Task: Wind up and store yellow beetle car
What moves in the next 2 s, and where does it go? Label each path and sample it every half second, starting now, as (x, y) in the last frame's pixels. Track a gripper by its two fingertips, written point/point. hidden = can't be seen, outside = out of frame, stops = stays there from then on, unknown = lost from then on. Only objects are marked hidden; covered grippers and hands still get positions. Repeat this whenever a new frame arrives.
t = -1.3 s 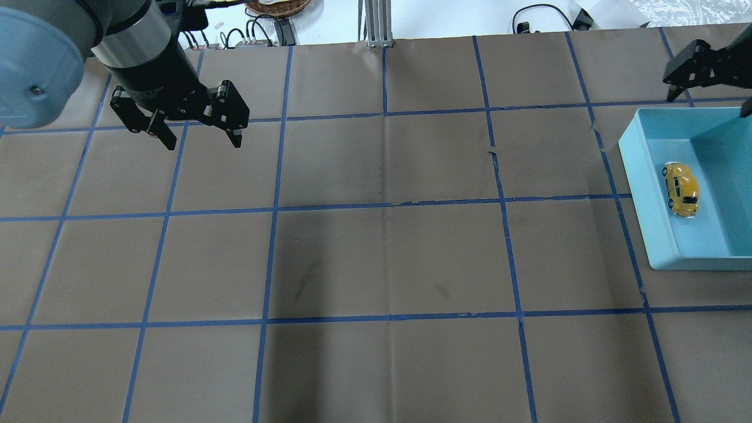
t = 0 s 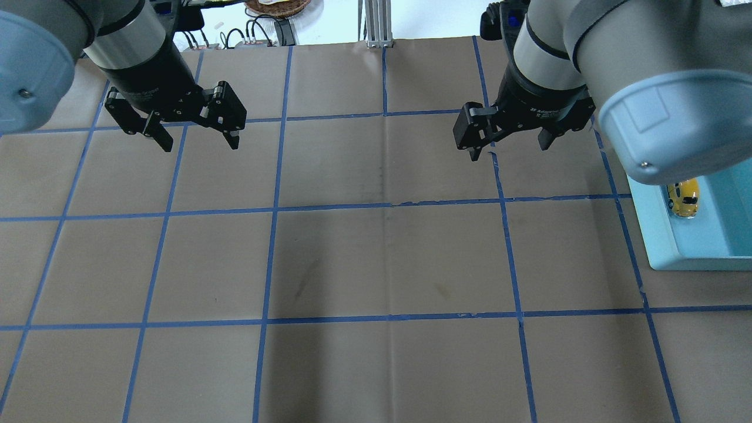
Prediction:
robot's right gripper: (476, 154)/(540, 144) (514, 115)/(578, 108) (527, 121)/(591, 116) stops

